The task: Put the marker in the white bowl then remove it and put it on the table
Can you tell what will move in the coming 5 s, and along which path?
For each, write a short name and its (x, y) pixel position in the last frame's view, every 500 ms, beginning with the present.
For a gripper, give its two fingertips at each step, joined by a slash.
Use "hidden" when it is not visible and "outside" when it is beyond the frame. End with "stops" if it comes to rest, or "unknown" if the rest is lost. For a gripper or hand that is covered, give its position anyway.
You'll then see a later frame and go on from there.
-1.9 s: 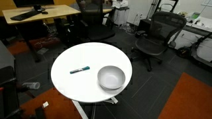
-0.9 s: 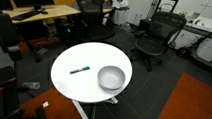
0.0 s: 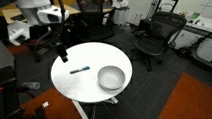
teal marker: (80, 70) (80, 70) (80, 70) (80, 70) (80, 70) (80, 71) (80, 71) (83, 66) (92, 60) (102, 58) (107, 64)
gripper: (66, 61)/(59, 53) (75, 64)/(69, 56) (81, 66)/(75, 59) (83, 70)/(78, 63) (84, 72)/(79, 65) (83, 73)/(80, 68) (82, 72)/(81, 70) (85, 66)/(84, 65) (95, 59)/(93, 58) (106, 57)/(104, 56) (114, 64)/(111, 63)

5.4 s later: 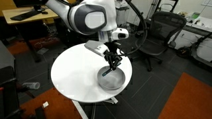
teal marker: (111, 69) (111, 80) (111, 80) (111, 80) (111, 80) (111, 80) (111, 80) (111, 80) (111, 76) (110, 69) (102, 56)
gripper: (114, 69)/(112, 68) (117, 73)/(111, 69) (120, 73)/(110, 66) (118, 75)/(108, 68) (117, 79)/(107, 71) (116, 80)/(107, 72) (116, 81)/(110, 74) (114, 80)/(112, 78) (114, 78)/(113, 76) (115, 68)/(113, 67) (107, 55)/(105, 54)

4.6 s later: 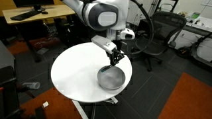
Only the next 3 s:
teal marker: (110, 66) (101, 54) (96, 50) (100, 51) (103, 53) (103, 56) (103, 57)
gripper: (114, 65)/(112, 64) (105, 53)/(103, 52) (100, 47)/(98, 47) (102, 48)/(100, 47) (106, 50)/(104, 49) (108, 51)/(103, 50) (112, 45)/(102, 44)

